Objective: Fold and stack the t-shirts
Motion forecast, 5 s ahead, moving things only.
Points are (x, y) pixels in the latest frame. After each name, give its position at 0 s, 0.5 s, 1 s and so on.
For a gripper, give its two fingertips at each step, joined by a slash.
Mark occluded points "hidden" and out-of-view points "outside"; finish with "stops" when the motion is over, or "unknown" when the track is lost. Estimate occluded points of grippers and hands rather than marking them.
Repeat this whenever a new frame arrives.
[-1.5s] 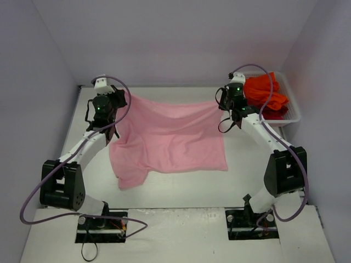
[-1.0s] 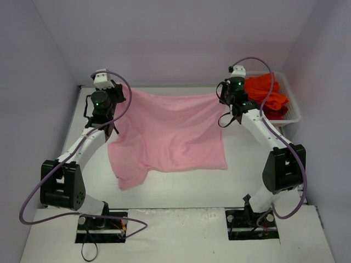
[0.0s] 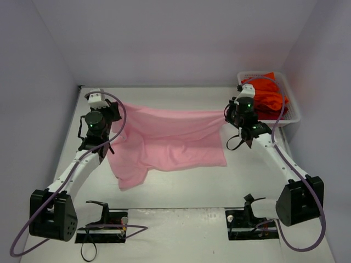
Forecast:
pink t-shirt: (163, 141) (162, 141) (162, 140) (160, 138) (159, 137) (158, 137) (157, 137) (157, 137) (157, 138) (157, 144) (157, 146)
robot's left gripper: (116, 102)/(116, 102) (115, 108)/(115, 108) (116, 106)/(116, 106) (108, 94)/(108, 94) (107, 94)/(107, 94) (106, 96)/(106, 96) (105, 96)/(105, 96) (108, 100)/(108, 100) (109, 98)/(109, 98) (109, 107)/(109, 107) (109, 110)/(109, 110)
robot's right gripper: (228, 111)/(228, 111) (227, 122)/(227, 122) (222, 118)/(222, 118) (220, 103)/(220, 103) (220, 101)/(220, 101) (219, 102)/(219, 102) (220, 101)/(220, 101) (219, 102)/(219, 102) (217, 105)/(217, 105) (213, 113)/(213, 113) (213, 118)/(213, 118)

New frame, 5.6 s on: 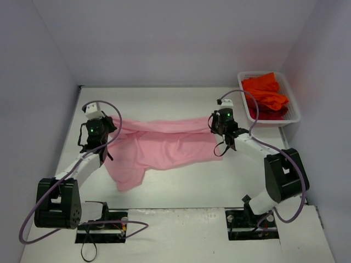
robot's left gripper: (110, 117)/(110, 117) (111, 121)/(111, 121) (109, 125)/(109, 125) (108, 129)/(108, 129) (102, 134)/(110, 129) (105, 132)/(113, 127) (118, 131)/(127, 127) (122, 127)/(130, 123) (125, 130)/(133, 126) (131, 136)/(140, 132) (132, 142)/(141, 138)
robot's right gripper: (212, 124)/(212, 124) (211, 133)/(211, 133) (211, 138)/(211, 138) (209, 138)/(212, 138) (203, 139)/(220, 141) (198, 139)/(215, 142) (187, 143)/(204, 144) (186, 140)/(204, 141) (186, 124)/(203, 126) (188, 130)/(205, 132) (186, 129)/(203, 131)

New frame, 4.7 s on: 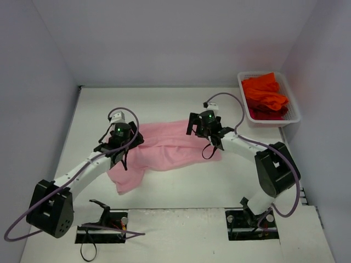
pink t-shirt: (156, 150) (156, 150) (157, 151) (158, 151) (160, 152) (160, 152) (160, 152) (161, 151) (166, 151) (171, 151) (175, 150)
robot's left gripper: (132, 140)/(140, 136) (133, 137)/(142, 133) (129, 135)/(138, 131) (127, 135)/(135, 130) (124, 136)/(133, 131) (124, 136)/(133, 132) (122, 137)/(131, 132) (121, 138)/(130, 133) (120, 138)/(128, 133) (119, 141)/(127, 136) (120, 143)/(128, 138)
robot's right gripper: (188, 129)/(205, 131) (183, 130)/(199, 132) (181, 138)/(197, 141) (192, 140)/(208, 145) (193, 136)/(210, 141) (187, 138)/(203, 142) (187, 140)/(202, 145) (190, 137)/(204, 143) (196, 136)/(210, 143) (202, 136)/(216, 144) (207, 135)/(220, 144)

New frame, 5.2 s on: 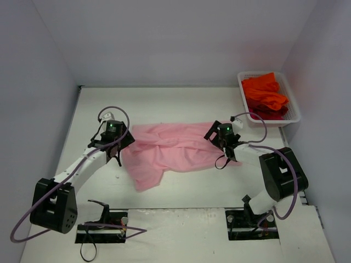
robot's left gripper: (122, 143)/(130, 138) (128, 143)/(136, 139) (134, 143)/(136, 142) (130, 141)/(132, 140) (132, 141)/(132, 141) (136, 139)/(136, 139) (143, 150)/(143, 150) (142, 154)/(142, 154) (136, 154)/(146, 152) (137, 153)/(147, 152) (138, 146)/(149, 144)

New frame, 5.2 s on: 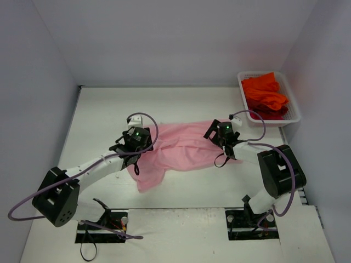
robot's left gripper: (138, 143)/(148, 141) (137, 133)/(147, 131) (145, 137)/(153, 136) (147, 136)/(155, 135) (148, 138)/(155, 137) (151, 138)/(153, 138) (151, 136)/(152, 135) (151, 136)/(153, 136) (146, 141)/(154, 140) (150, 139)/(150, 139) (149, 138)/(149, 138)

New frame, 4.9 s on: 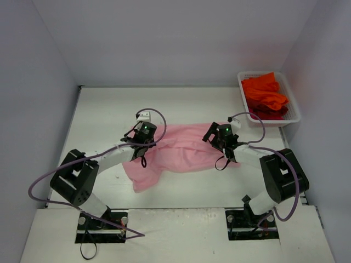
robot's left gripper: (149, 139)/(149, 139) (148, 138)/(148, 138) (151, 152)/(151, 152) (149, 156)/(156, 156) (145, 153)/(153, 152) (133, 146)/(140, 144) (135, 151)/(142, 149) (140, 151)/(140, 151) (136, 148)/(136, 148) (131, 157)/(131, 157) (134, 162)/(134, 162)
robot's right gripper: (205, 137)/(218, 145) (206, 140)/(219, 148) (207, 143)/(221, 151) stops

